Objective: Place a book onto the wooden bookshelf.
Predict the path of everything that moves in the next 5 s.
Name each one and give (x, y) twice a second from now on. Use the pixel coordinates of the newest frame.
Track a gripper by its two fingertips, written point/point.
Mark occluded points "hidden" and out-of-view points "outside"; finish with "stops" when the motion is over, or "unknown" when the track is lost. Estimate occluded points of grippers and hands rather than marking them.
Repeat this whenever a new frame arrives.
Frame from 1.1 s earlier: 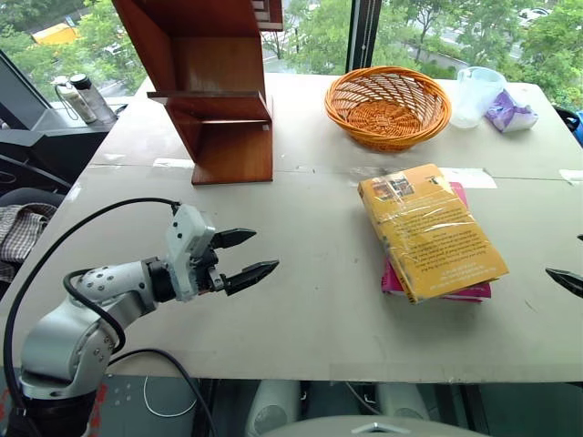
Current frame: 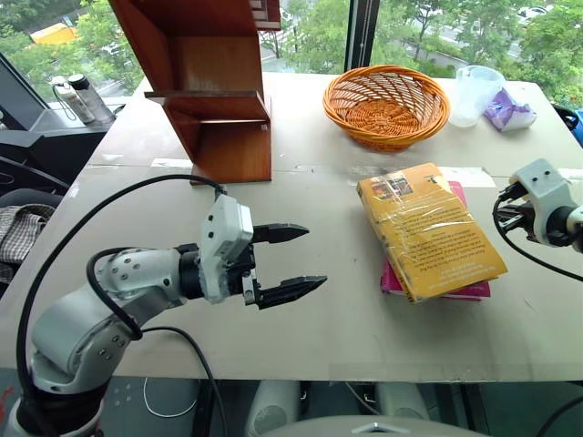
yellow book: (430, 231) (417, 232) (404, 233) (404, 233) (404, 233) (401, 228) (381, 177) (340, 47) (254, 19) (204, 63) (205, 77)
left gripper: (309, 230)/(327, 278) (307, 231)/(326, 277) (309, 232)/(328, 272) (332, 234)/(347, 247) (355, 236)/(366, 222) (376, 233)/(383, 224) (349, 190)/(356, 185) (305, 68)/(316, 81) (254, 8)/(259, 28) (208, 39)/(207, 73) (228, 3)/(249, 71)
right gripper: (496, 213)/(493, 218) (461, 221)/(458, 226) (448, 223)/(445, 232) (494, 220)/(482, 247) (540, 216)/(520, 262) (526, 214)/(508, 263) (517, 195)/(498, 243) (522, 144)/(498, 186) (538, 116)/(509, 157) (528, 113)/(499, 157) (528, 109)/(499, 157)

